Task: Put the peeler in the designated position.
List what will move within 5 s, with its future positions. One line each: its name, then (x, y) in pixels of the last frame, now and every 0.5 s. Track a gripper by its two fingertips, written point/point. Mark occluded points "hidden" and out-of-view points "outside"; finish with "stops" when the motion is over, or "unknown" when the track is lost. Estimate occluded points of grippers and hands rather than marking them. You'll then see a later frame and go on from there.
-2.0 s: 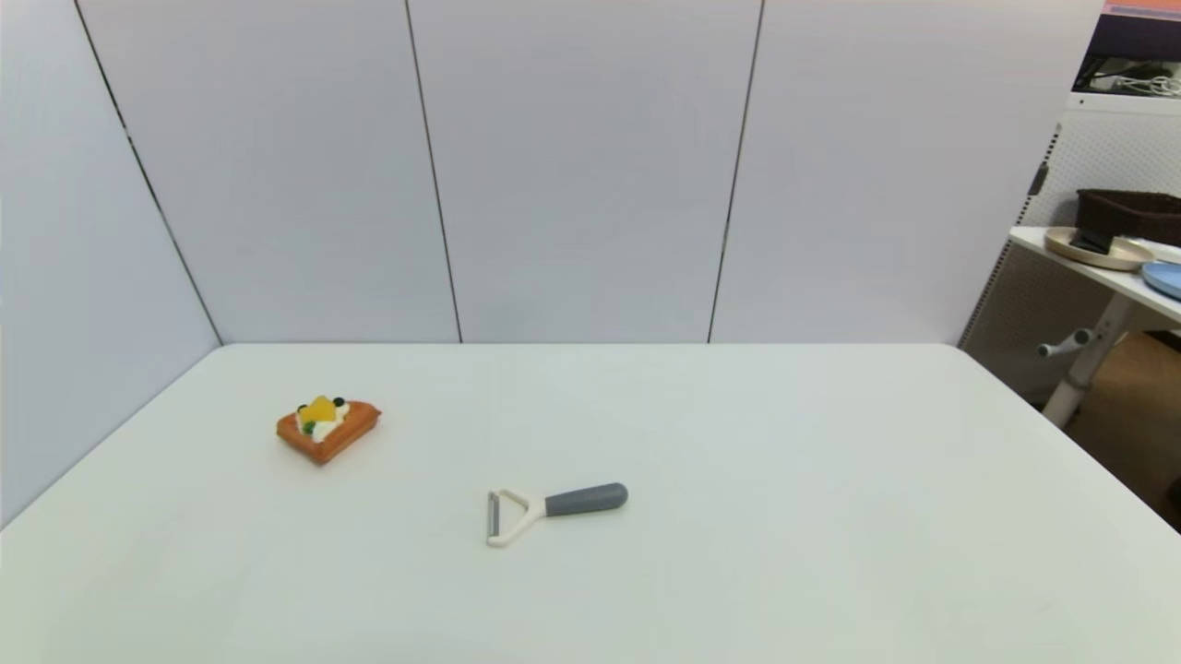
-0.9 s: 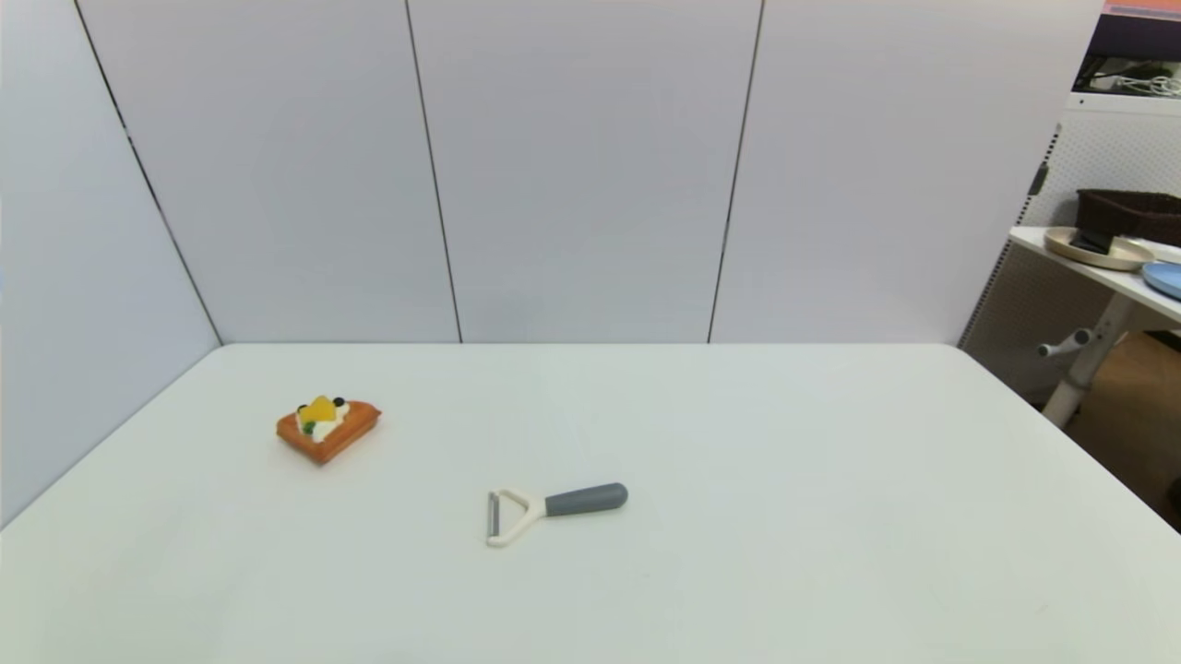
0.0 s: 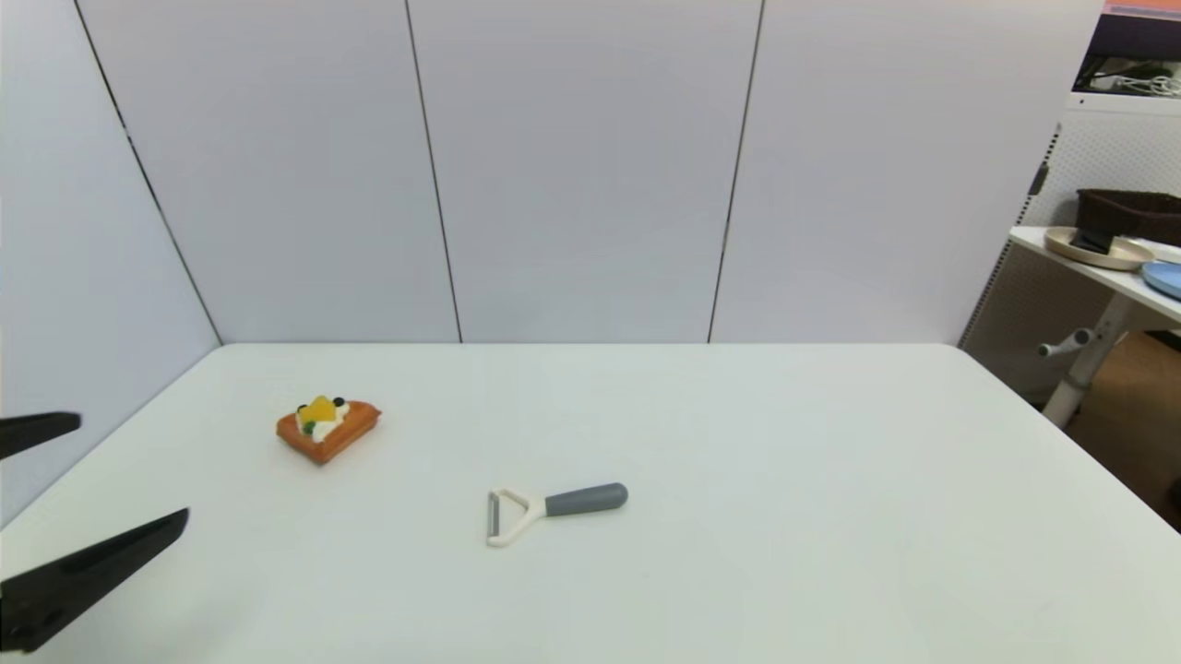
white peeler with gray handle: (555, 509) (555, 509) (555, 509) (555, 509) (555, 509) (555, 509) (555, 509) (555, 509) (549, 504) (536, 495) (437, 411)
robot's left gripper: (16, 454)/(140, 549) (378, 359)/(421, 449) (537, 416)/(551, 508) (567, 459)/(581, 549) (578, 465)/(591, 551) (577, 471)/(593, 555) (579, 470)/(594, 553) (580, 468)/(595, 551) (586, 497)/(592, 533) (584, 497)/(586, 510) (470, 407)/(473, 418)

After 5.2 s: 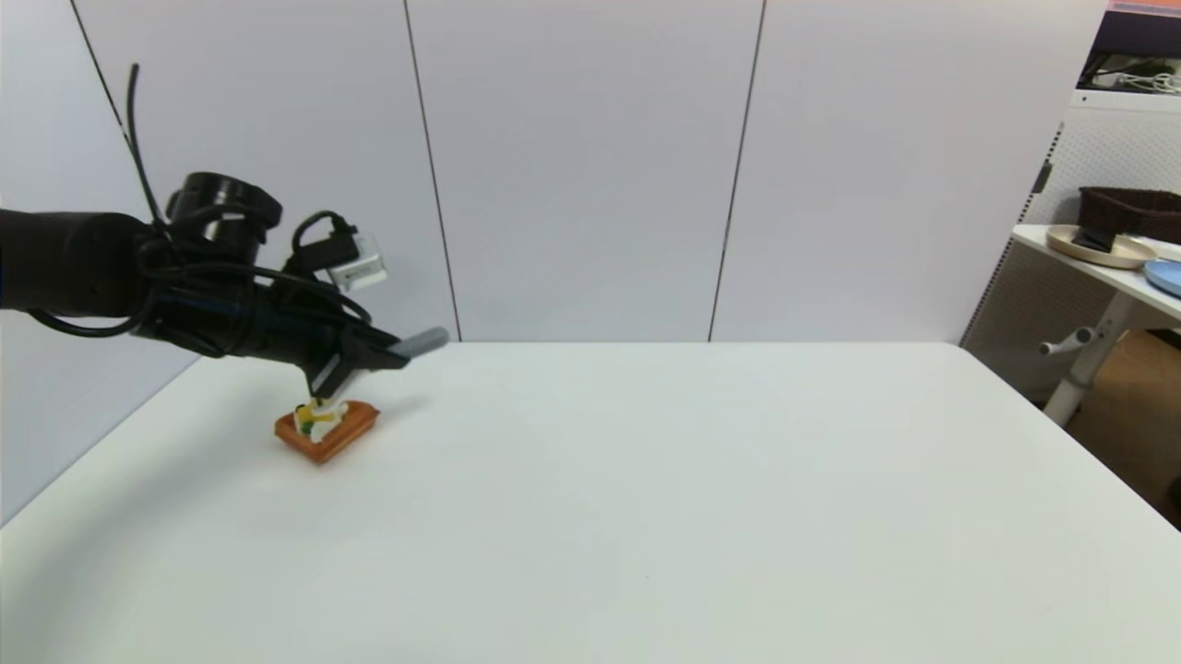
white peeler with gray handle: (380, 361) (320, 307) (340, 332) (349, 353) (359, 374) stops
robot's left gripper: (408, 351)/(412, 361) (328, 290)/(331, 300) (360, 325)/(360, 335) (374, 355)/(374, 364) (376, 352)/(375, 381) (364, 319)/(364, 370) (293, 232)/(299, 306) (121, 221)/(163, 341) outside outside outside

